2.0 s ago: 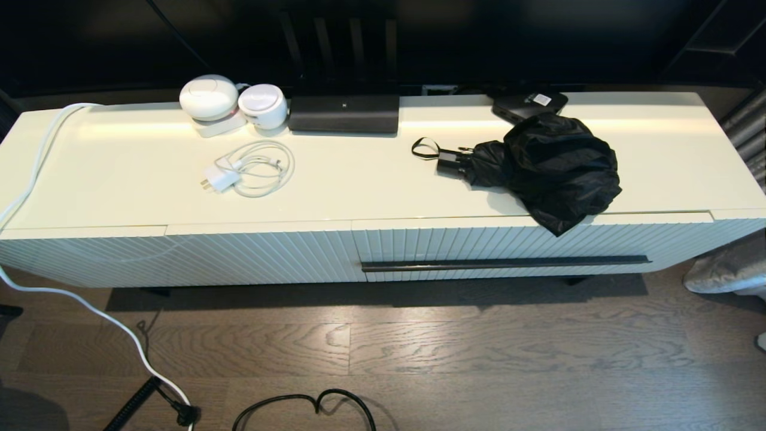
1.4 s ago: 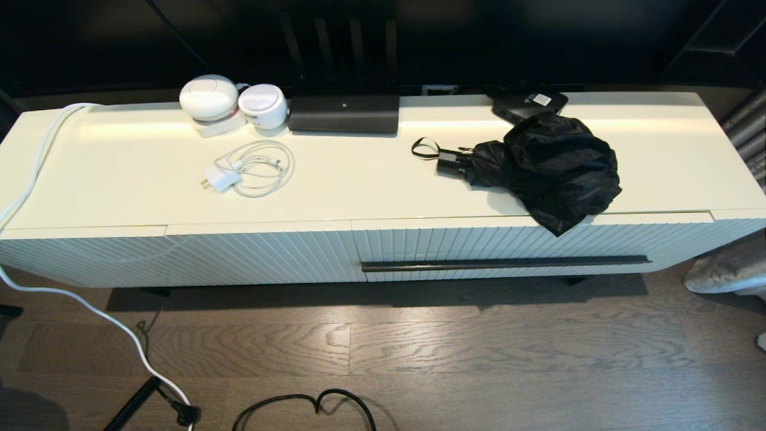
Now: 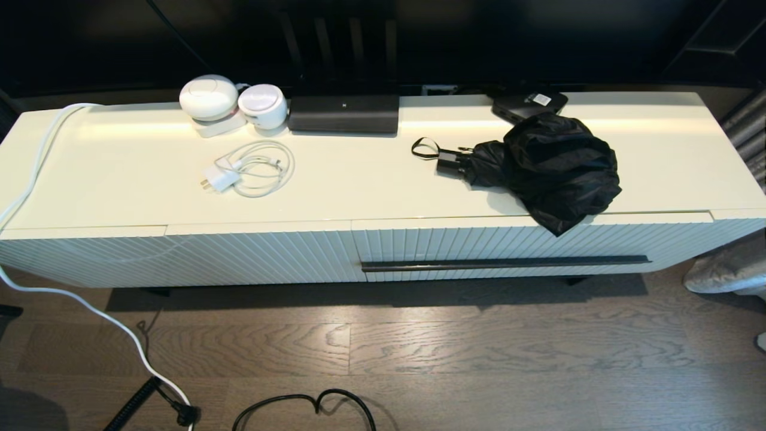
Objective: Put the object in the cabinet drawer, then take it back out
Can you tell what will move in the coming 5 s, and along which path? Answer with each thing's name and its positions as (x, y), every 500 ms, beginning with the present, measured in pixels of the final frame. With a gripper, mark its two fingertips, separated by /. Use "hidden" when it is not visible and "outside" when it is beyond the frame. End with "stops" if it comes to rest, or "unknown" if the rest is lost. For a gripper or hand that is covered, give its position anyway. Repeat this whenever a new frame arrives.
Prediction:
robot's right gripper: outside outside (731, 189)/(733, 187) (600, 281)/(601, 279) (571, 334)/(571, 332) (535, 338)/(535, 336) (542, 366)/(541, 332) (532, 375)/(533, 320) (517, 371)/(520, 312) (512, 356)/(517, 298) (504, 343)/(511, 287)

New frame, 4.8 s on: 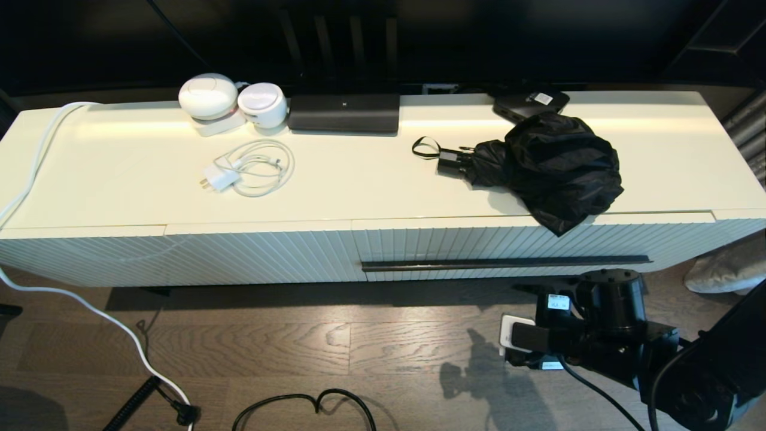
robot's right gripper: (507, 346)/(514, 289) (499, 338)/(507, 283) (495, 331)/(502, 277) (498, 326)/(504, 273) (498, 325)/(503, 272) (496, 318)/(502, 266) (495, 306)/(502, 255) (494, 309)/(500, 259) (493, 313)/(499, 264) (499, 324)/(503, 273) (504, 335)/(507, 282)

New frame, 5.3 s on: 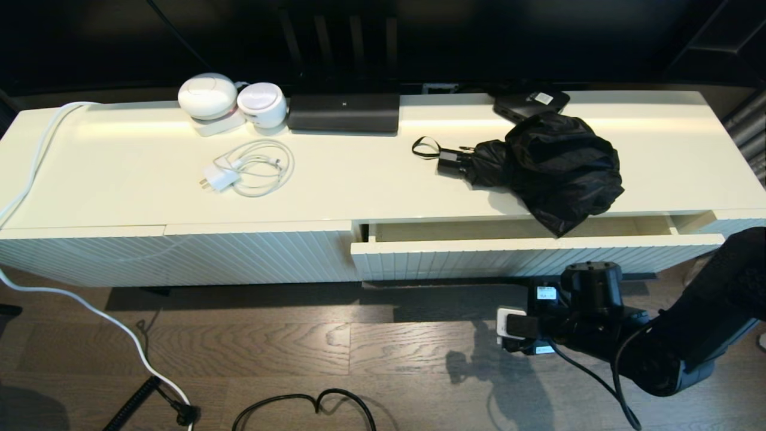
white drawer with black handle: (527, 249) (528, 253) (529, 256) (529, 256) (529, 256) (529, 256) (529, 256) (529, 256) (529, 256) (531, 262) (532, 268)
robot's right gripper: (506, 342)/(508, 288) (514, 359)/(514, 301) (525, 364)/(525, 304) (564, 351)/(567, 317) (611, 296)/(612, 294) (586, 264)/(586, 263) (551, 245)/(552, 243) (537, 239)/(537, 238) (533, 241)/(533, 240) (541, 250)/(541, 249) (548, 279)/(548, 278)

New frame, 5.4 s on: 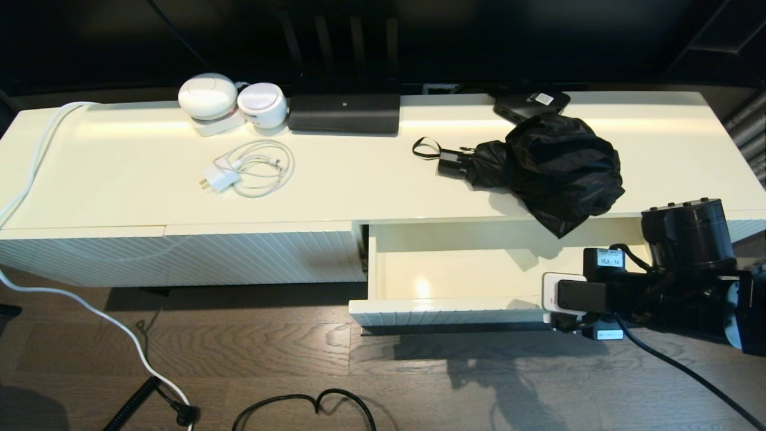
white drawer with black handle: (534, 273) (538, 284) (541, 296) stops
robot's right gripper: (554, 301)/(554, 300) (560, 336)/(560, 334) (569, 360)/(569, 358) (574, 366)/(574, 364) (581, 341)/(581, 339) (612, 289)/(613, 287) (630, 233)/(648, 192) (593, 226)/(613, 154) (548, 215)/(555, 144) (545, 195)/(545, 126) (519, 198)/(515, 133)

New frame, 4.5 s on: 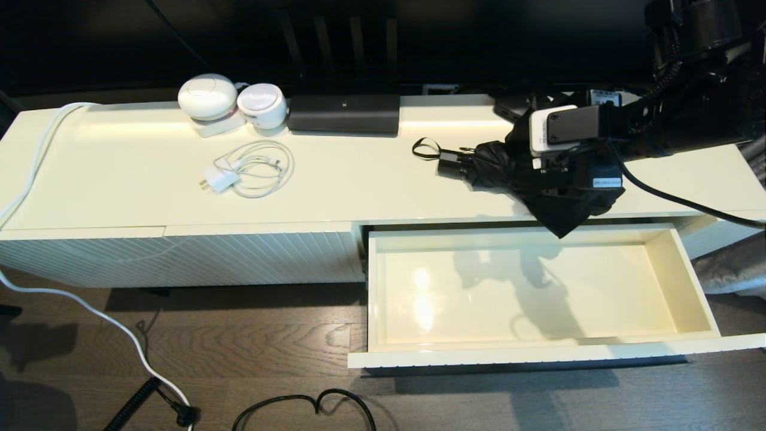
black folding umbrella: (542, 169) (542, 169) (542, 169) (543, 171) (543, 173) (548, 178) (589, 193) (633, 248) (635, 300) (588, 293) (562, 287)
robot's right gripper: (542, 192)/(543, 123) (519, 199)/(514, 134) (523, 196)/(519, 133) (524, 201)/(520, 139) (523, 191)/(522, 160) (529, 199)/(527, 169) (563, 202)/(562, 169) (623, 278)/(618, 239) (614, 330)/(612, 292) (561, 314)/(560, 281) (541, 305)/(541, 274)

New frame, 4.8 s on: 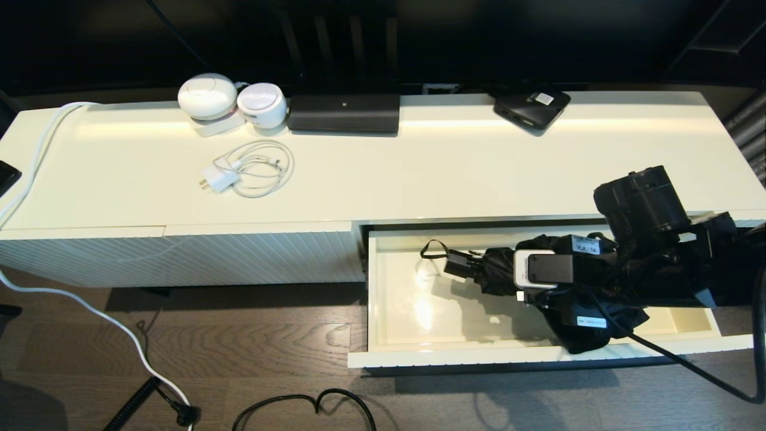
black folding umbrella: (560, 285) (563, 290) (537, 289) stops
robot's right gripper: (537, 301)/(537, 270) (541, 306)/(541, 276) (540, 309)/(541, 261) (567, 303)/(571, 235) (634, 332)/(631, 286) (639, 401)/(639, 398) (590, 413)/(589, 411) (578, 410)/(578, 408) (584, 398)/(585, 396) (562, 390)/(562, 388) (551, 389)/(551, 388)

